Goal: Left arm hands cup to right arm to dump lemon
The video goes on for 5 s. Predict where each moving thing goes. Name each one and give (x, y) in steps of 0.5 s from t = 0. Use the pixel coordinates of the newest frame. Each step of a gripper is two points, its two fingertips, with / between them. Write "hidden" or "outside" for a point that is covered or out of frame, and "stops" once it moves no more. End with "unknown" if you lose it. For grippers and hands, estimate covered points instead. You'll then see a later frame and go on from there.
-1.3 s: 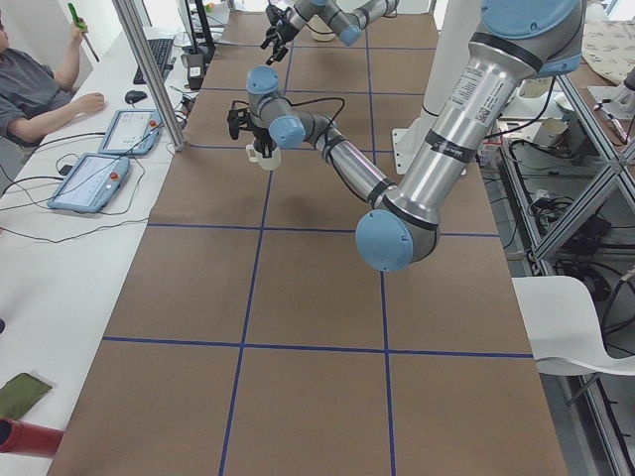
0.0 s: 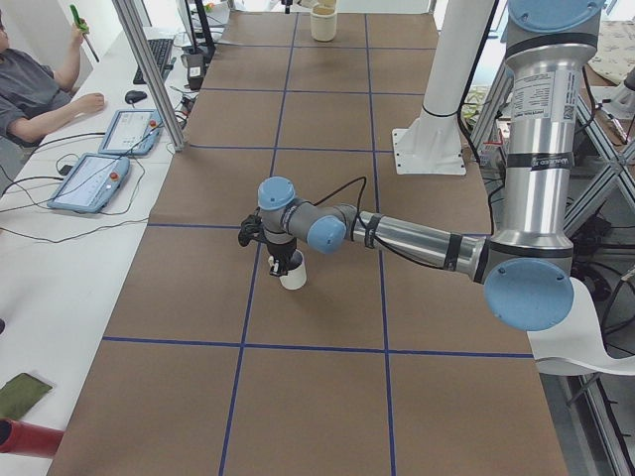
robot's left gripper: (285, 273)/(285, 272) (287, 275)/(287, 275) (287, 277)/(288, 274) (280, 279)/(287, 263) (257, 305)/(272, 277) (265, 345)/(278, 311) (280, 364)/(289, 326) (286, 358)/(294, 321) (290, 358)/(298, 320) (290, 358)/(298, 320) (302, 363)/(308, 325)
robot's right gripper: (288, 15)/(284, 7) (293, 15)/(289, 7) (294, 15)/(290, 7) (294, 14)/(291, 6) (296, 8)/outside (310, 5)/outside (319, 8)/outside stops

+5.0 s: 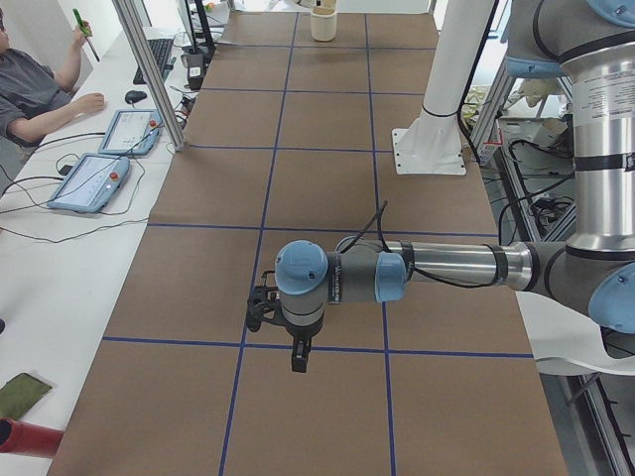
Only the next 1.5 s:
robot's left gripper: (301, 362)/(307, 325) (319, 367)/(323, 329) stops

